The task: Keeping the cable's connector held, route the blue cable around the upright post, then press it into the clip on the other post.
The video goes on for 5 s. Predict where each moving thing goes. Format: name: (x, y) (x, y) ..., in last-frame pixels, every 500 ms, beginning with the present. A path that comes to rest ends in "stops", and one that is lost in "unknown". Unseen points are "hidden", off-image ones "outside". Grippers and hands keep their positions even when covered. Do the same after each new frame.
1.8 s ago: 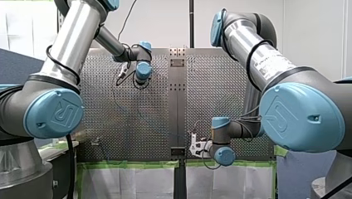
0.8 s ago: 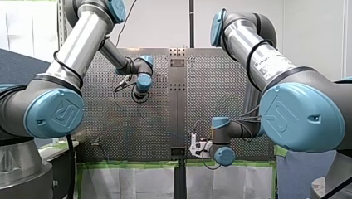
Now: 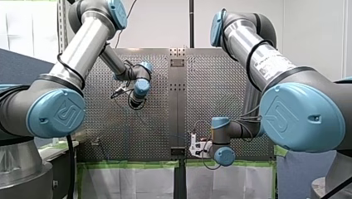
robot's left gripper: (137, 104) (138, 106) (134, 113) (140, 118) (145, 125) (147, 131) (151, 132) (161, 133) (166, 135) (171, 141) (176, 144)

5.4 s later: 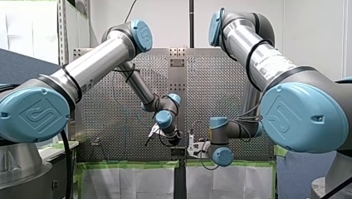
robot's left gripper: (178, 142) (177, 141) (177, 141) (181, 138) (180, 135) (180, 138) stops
robot's right gripper: (203, 144) (203, 144) (205, 144) (210, 143) (214, 142) (217, 143) (219, 142) (222, 141) (224, 143) (226, 141) (228, 140)

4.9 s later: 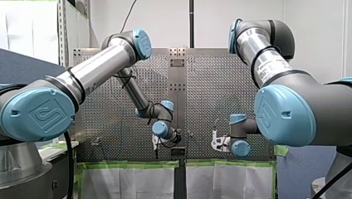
robot's left gripper: (180, 138) (180, 138) (181, 134) (178, 132) (176, 130) (177, 129) (179, 131) (178, 132) (181, 135) (183, 134) (184, 134)
robot's right gripper: (227, 141) (232, 140) (233, 138) (232, 133) stops

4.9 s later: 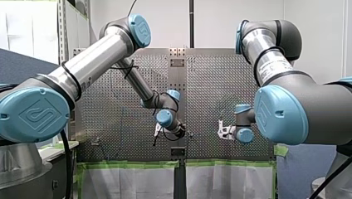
robot's left gripper: (184, 133) (186, 134) (187, 134) (187, 132) (185, 122) (176, 118) (170, 115) (164, 112) (161, 103) (156, 95) (153, 86)

